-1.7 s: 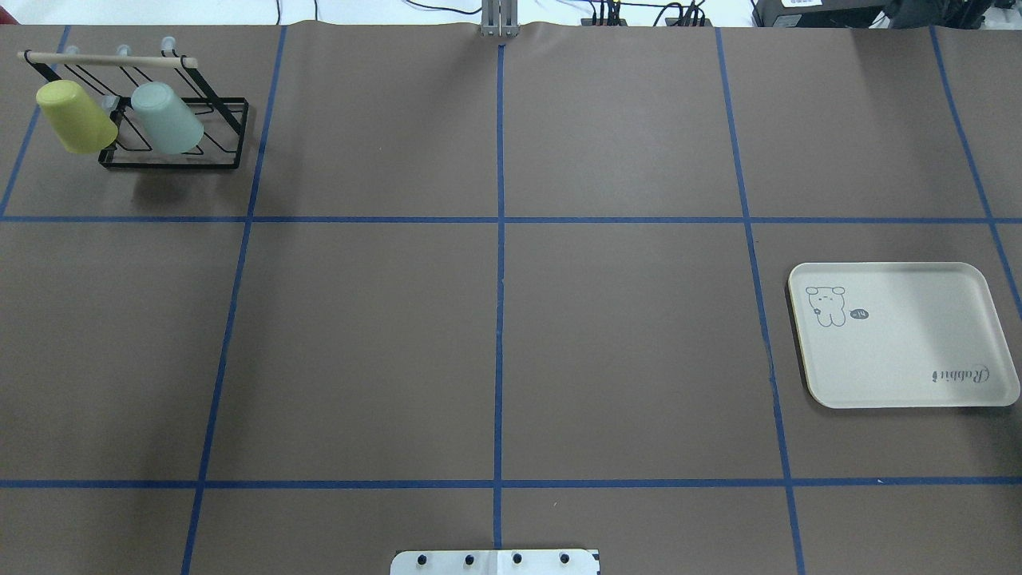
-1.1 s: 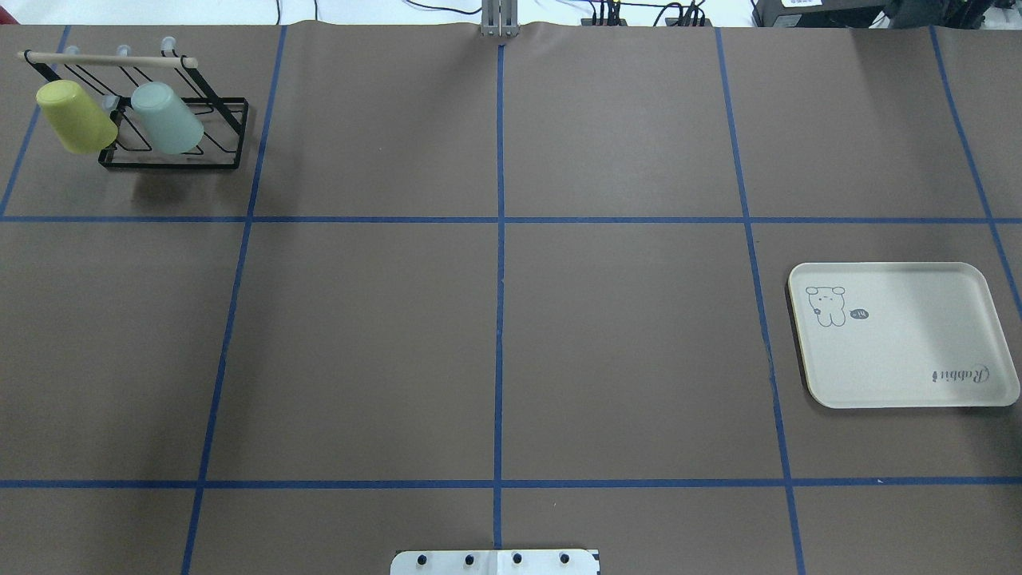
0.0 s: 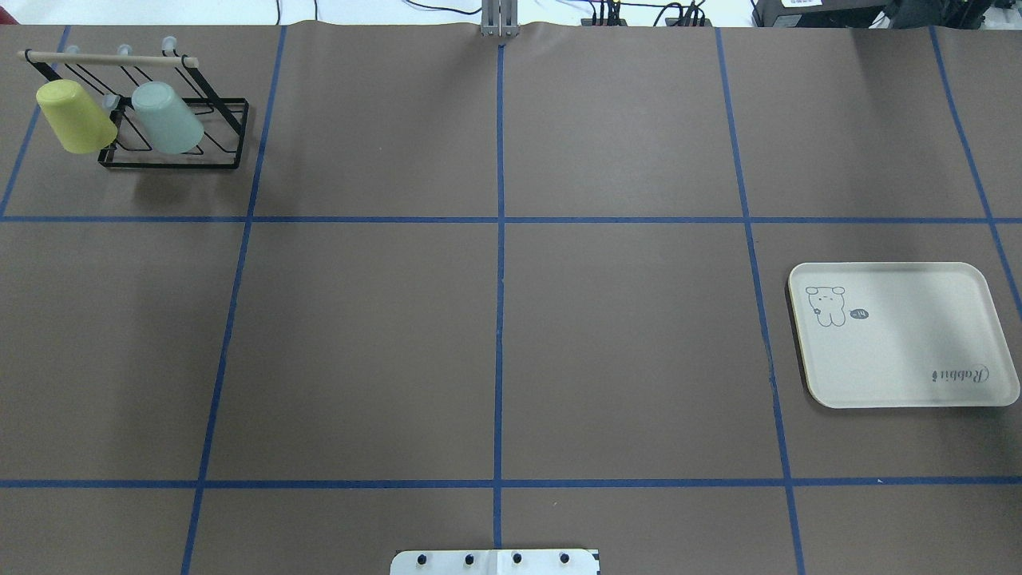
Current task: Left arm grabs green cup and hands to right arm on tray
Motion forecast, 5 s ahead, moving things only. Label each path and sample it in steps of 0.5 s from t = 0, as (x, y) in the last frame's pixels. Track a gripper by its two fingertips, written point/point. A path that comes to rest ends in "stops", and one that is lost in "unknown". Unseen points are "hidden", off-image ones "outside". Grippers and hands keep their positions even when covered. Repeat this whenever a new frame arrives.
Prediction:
pale green cup: (166, 118) (166, 118) (166, 118) (166, 118) (171, 120) (168, 120) (168, 120) (167, 119) (163, 114) (160, 104) (157, 90)
robot's left gripper: outside outside/(6, 77) (73, 62)/(136, 71) (133, 93)/(194, 102) (138, 103)/(198, 112) (138, 105)/(197, 116) (138, 106)/(196, 118) (139, 105)/(192, 116) (139, 101)/(181, 109) (134, 89)/(177, 97) (130, 75)/(174, 83)

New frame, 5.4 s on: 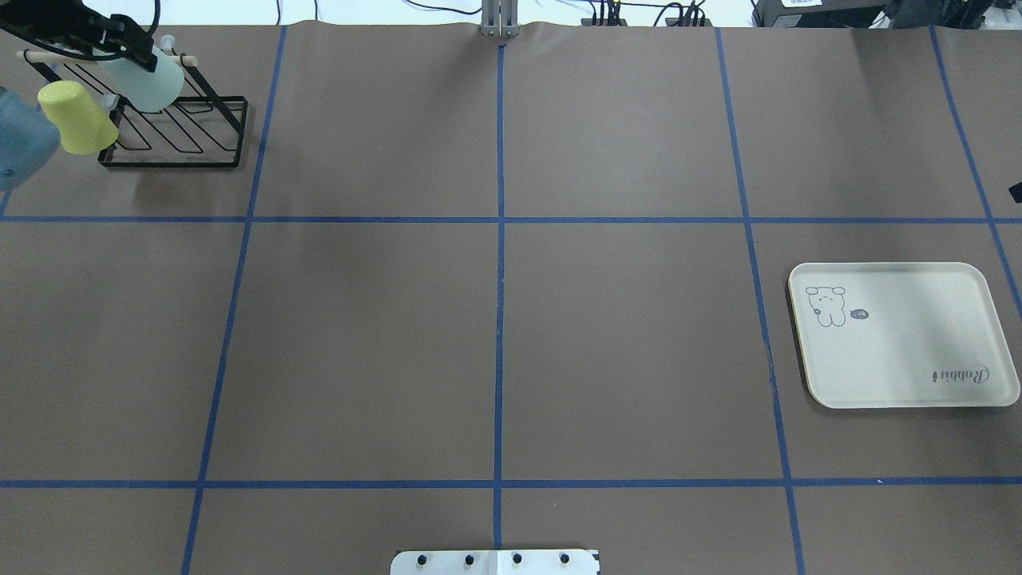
pale green cup: (145, 75) (151, 60) (199, 70) (300, 116) (393, 150) (435, 166) (468, 164) (479, 156) (482, 154) stops
robot's left gripper: (108, 56)/(154, 64) (104, 36)/(152, 40) (164, 59)/(211, 50) (279, 122)/(320, 97) (362, 158)/(396, 120) (417, 181)/(453, 134) (440, 188)/(468, 122) (443, 178)/(464, 102) (446, 176)/(467, 102) (451, 175)/(473, 102) (452, 177)/(475, 105)
robot's right gripper: (1010, 195)/outside (961, 161)/(1020, 153) (848, 132)/(901, 150) (763, 91)/(796, 134) (729, 84)/(739, 136) (718, 109)/(709, 165) (697, 106)/(672, 174) (649, 100)/(616, 182) (608, 86)/(584, 167) (580, 70)/(560, 153) (574, 72)/(553, 158)

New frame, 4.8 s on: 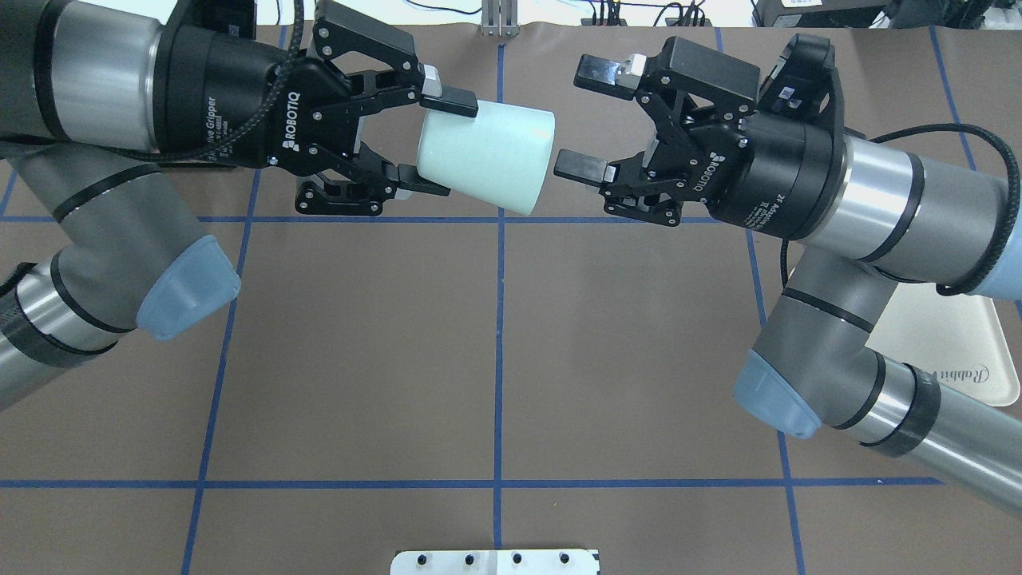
pale green cup: (487, 155) (490, 161) (494, 167) (501, 177) (504, 177) (506, 168) (507, 150) (543, 129) (594, 101) (683, 113) (778, 153)
robot's left gripper: (452, 176)/(474, 104) (454, 182)/(477, 111) (460, 189)/(484, 118) (465, 197)/(490, 127) (467, 197)/(492, 126) (469, 197)/(494, 125) (457, 205)/(491, 102) (449, 200)/(483, 97) (423, 197)/(455, 103) (372, 194)/(411, 136) (297, 167)/(346, 132)
robot's right gripper: (575, 71)/(555, 156) (571, 71)/(550, 158) (563, 62)/(542, 152) (555, 67)/(535, 157) (545, 73)/(530, 155) (521, 91)/(516, 130) (517, 109)/(517, 112) (542, 99)/(541, 102) (602, 59)/(602, 62) (677, 87)/(678, 89) (757, 128)/(759, 129)

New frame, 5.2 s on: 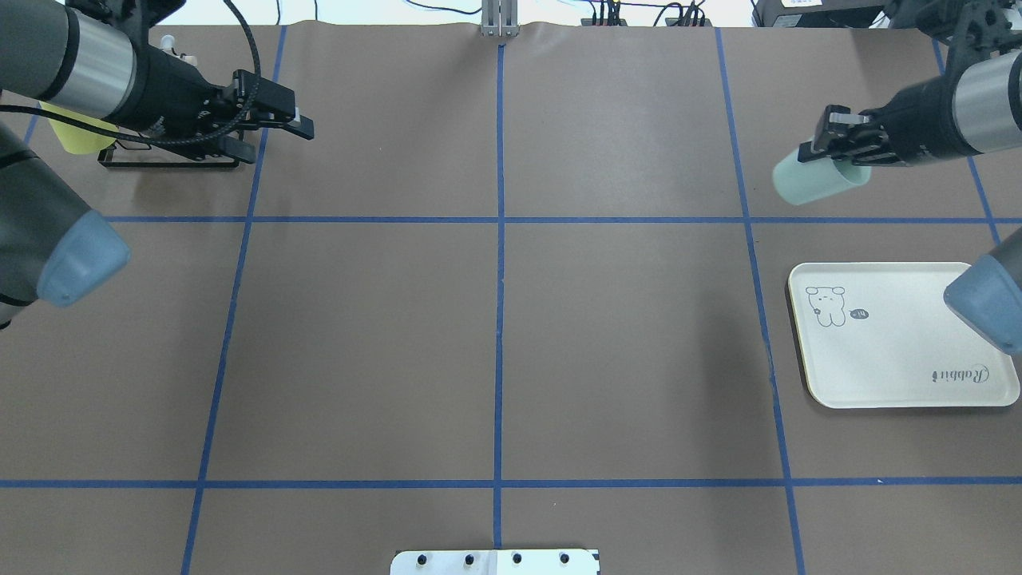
pale green cup: (821, 174) (911, 191) (928, 223) (936, 256) (927, 284) (910, 309) (899, 324) stops
robot's left gripper: (258, 153)/(311, 130) (153, 133)/(215, 137) (24, 141)/(86, 167) outside outside outside outside outside outside outside outside
robot's right gripper: (795, 153)/(797, 154) (873, 186)/(876, 186) (925, 225)/(928, 224) (930, 255)/(932, 254) (888, 293)/(891, 293) (879, 317)/(893, 316) (866, 323)/(914, 317) (897, 304)/(959, 295) (997, 251)/outside outside outside

